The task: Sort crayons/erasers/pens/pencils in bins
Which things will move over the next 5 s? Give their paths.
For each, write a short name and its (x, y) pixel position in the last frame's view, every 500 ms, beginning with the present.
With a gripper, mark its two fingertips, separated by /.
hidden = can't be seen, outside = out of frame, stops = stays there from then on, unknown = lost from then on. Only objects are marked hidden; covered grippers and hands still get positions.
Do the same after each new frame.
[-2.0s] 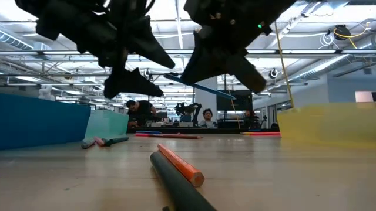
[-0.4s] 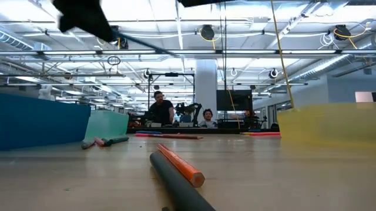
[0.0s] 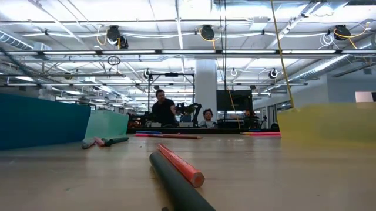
orange pencil: (180, 165) (180, 165) (180, 165) (180, 165) (181, 163) (168, 150) (178, 96) (159, 60) (152, 53) (178, 141) (180, 145)
black pen: (181, 185) (181, 185) (181, 185) (181, 185) (160, 186) (74, 187) (68, 187) stops
robot's left gripper: outside outside outside outside outside (63, 54)/(60, 47) (89, 61)/(90, 50) (130, 76)/(133, 54) (140, 87)/(142, 60) (116, 101)/(121, 81) (99, 55)/(98, 32)
robot's right gripper: outside outside (184, 43)/(163, 49) (178, 127)/(144, 121) (209, 162)/(183, 158) (213, 170)/(212, 170) (190, 97)/(189, 96) (169, 62)/(169, 61) (161, 57)/(161, 56) (177, 68)/(177, 68) (196, 69)/(185, 67)

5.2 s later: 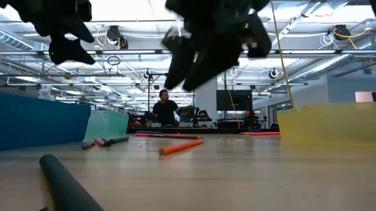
orange pencil: (181, 147) (181, 147) (181, 147) (181, 147) (179, 147) (176, 146) (202, 144) (221, 143) (230, 143) (239, 144) (228, 140)
robot's left gripper: (95, 62)/(93, 41) (91, 39)/(79, 13) (82, 24)/outside (99, 24)/outside (100, 25)/outside (112, 67)/(109, 48) (137, 99)/(140, 80) (148, 109)/(151, 93) (149, 92)/(149, 80) (140, 100)/(137, 91) (128, 109)/(120, 102)
robot's right gripper: (182, 91)/(167, 89) (176, 87)/(159, 90) (187, 41)/(171, 47) (187, 117)/(166, 121) (191, 158)/(181, 157) (188, 167)/(187, 166) (185, 108)/(184, 108) (205, 119)/(203, 117) (227, 117)/(235, 115) (227, 148)/(238, 145) (218, 156)/(219, 156)

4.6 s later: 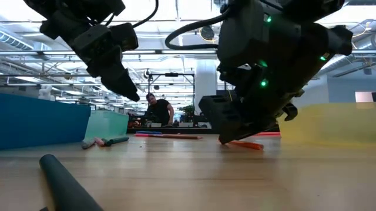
orange pencil: (241, 144) (224, 140) (208, 135) (198, 132) (190, 116) (121, 83) (34, 62) hidden hidden hidden hidden
pink pencil: (99, 141) (99, 141) (99, 141) (99, 141) (99, 141) (99, 141) (99, 141) (99, 141) (99, 141) (102, 141) (109, 141)
gray pen: (89, 144) (89, 144) (89, 144) (89, 144) (89, 144) (89, 144) (89, 144) (89, 144) (95, 143) (114, 143) (134, 143)
dark green crayon: (117, 141) (117, 141) (117, 141) (117, 141) (117, 141) (117, 141) (117, 141) (117, 141) (117, 141) (122, 140) (135, 140)
robot's left gripper: (139, 100)/(136, 92) (124, 112)/(116, 106) (145, 96)/(131, 96) (171, 137)/(160, 144) (167, 138)/(166, 138) (101, 74)/(100, 74) outside outside outside outside outside
robot's right gripper: (227, 152)/(237, 148) (212, 155)/(213, 155) (182, 132)/(182, 132) (177, 130)/(178, 130) (176, 127)/(178, 126) (183, 32)/(187, 35) (146, 59)/(153, 60) (93, 82)/(112, 84) (91, 123)/(108, 121) (105, 149)/(120, 144) (152, 152)/(160, 145)

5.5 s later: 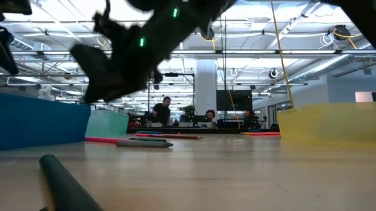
pink pencil: (112, 141) (109, 141) (123, 136) (131, 120) (118, 57) (139, 7) (159, 6) (144, 8) hidden hidden hidden
gray pen: (145, 144) (142, 145) (139, 145) stops
blue bin: (42, 121) (42, 121) (38, 121) (35, 121) stops
robot's left gripper: (15, 74)/(5, 67) (32, 67)/(18, 64) (32, 67)/(18, 63) (37, 63)/(23, 59) (37, 43)/(5, 30) (52, 35)/(25, 14) outside outside outside outside outside
robot's right gripper: (90, 103)/(108, 101) (111, 154)/(121, 150) (132, 167)/(132, 167) (134, 113)/(135, 112) (112, 61)/(113, 61) outside outside outside outside outside outside/(153, 6)

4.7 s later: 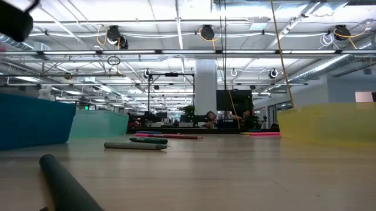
blue bin: (35, 121) (35, 121) (35, 121) (35, 121) (42, 121) stops
robot's left gripper: outside outside outside outside outside outside outside outside (43, 23)/(43, 22) (41, 97)/(42, 97) (43, 101)/(44, 99)
robot's right gripper: outside outside outside outside outside outside outside outside outside/(177, 6) (206, 8)/(194, 34) (214, 16)/(198, 37)

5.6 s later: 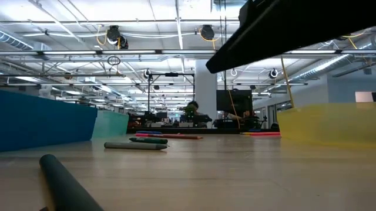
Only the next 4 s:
black pen: (68, 187) (68, 187) (68, 187) (95, 187) (161, 186) (189, 185) stops
black pencil: hidden hidden hidden hidden (93, 153) (115, 150) (130, 148) stops
robot's left gripper: outside outside outside outside (54, 158)/(54, 158) (181, 131)/(181, 131) (191, 105)/(189, 107) (184, 152)/(181, 157) (179, 171)/(179, 171)
robot's right gripper: (227, 57)/(210, 67) (230, 45)/(211, 61) (223, 27)/(205, 51) (224, 32)/(203, 50) (212, 31)/(193, 43) (249, 9)/(216, 28) outside/(221, 26) outside/(230, 24) outside/(226, 7)

